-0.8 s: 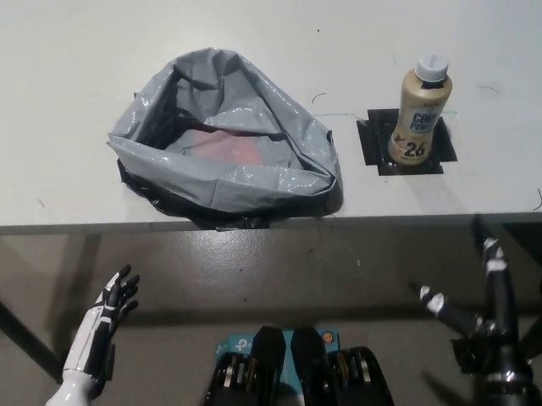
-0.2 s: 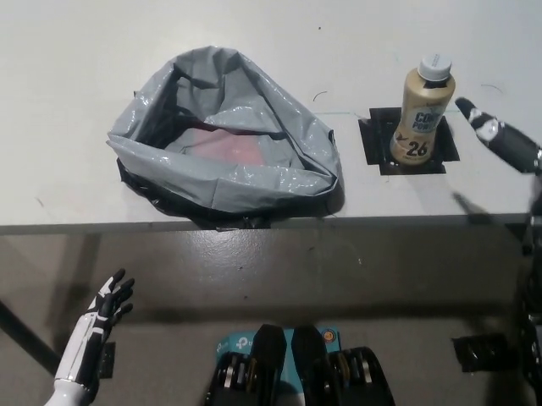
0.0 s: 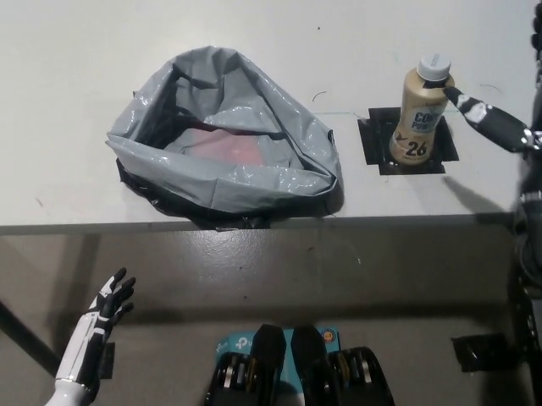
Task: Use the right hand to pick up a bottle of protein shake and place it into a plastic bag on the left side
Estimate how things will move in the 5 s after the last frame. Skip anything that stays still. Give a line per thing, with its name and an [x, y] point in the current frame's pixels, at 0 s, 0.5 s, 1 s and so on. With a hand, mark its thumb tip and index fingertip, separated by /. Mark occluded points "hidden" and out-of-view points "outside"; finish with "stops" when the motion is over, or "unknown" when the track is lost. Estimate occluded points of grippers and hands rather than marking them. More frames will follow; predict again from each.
tan protein shake bottle: [421, 113] [421, 113] [421, 113] [421, 113] [423, 99] [446, 51] [364, 19] [258, 28] [210, 81] [215, 121] [213, 141]
left robot hand: [132, 305]/[124, 270] [137, 304]/[130, 268] [137, 300]/[131, 265] [137, 296]/[131, 262] [136, 289]/[133, 255] [137, 285]/[134, 251] [138, 283]/[136, 249] [140, 280]/[139, 246] [145, 270]/[143, 236] [149, 263]/[148, 230] [157, 266]/[156, 233]
right robot hand: [445, 90]/[540, 3] [419, 85]/[496, 7] [399, 100]/[465, 26] [394, 120]/[438, 67] [402, 101]/[414, 76] [422, 41]/[421, 28] [322, 13]/[331, 6] [220, 38]/[233, 7] [201, 111]/[200, 39] [221, 141]/[209, 71] [196, 104]/[185, 31]

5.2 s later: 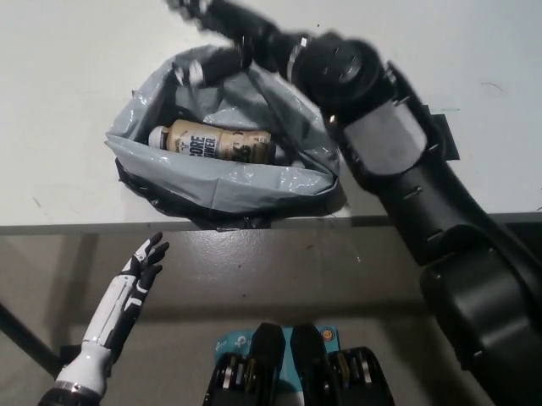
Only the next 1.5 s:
right robot hand: [177, 75]/[168, 0] [228, 23]/[256, 1] [349, 150]/[382, 39] [402, 292]/[446, 184]

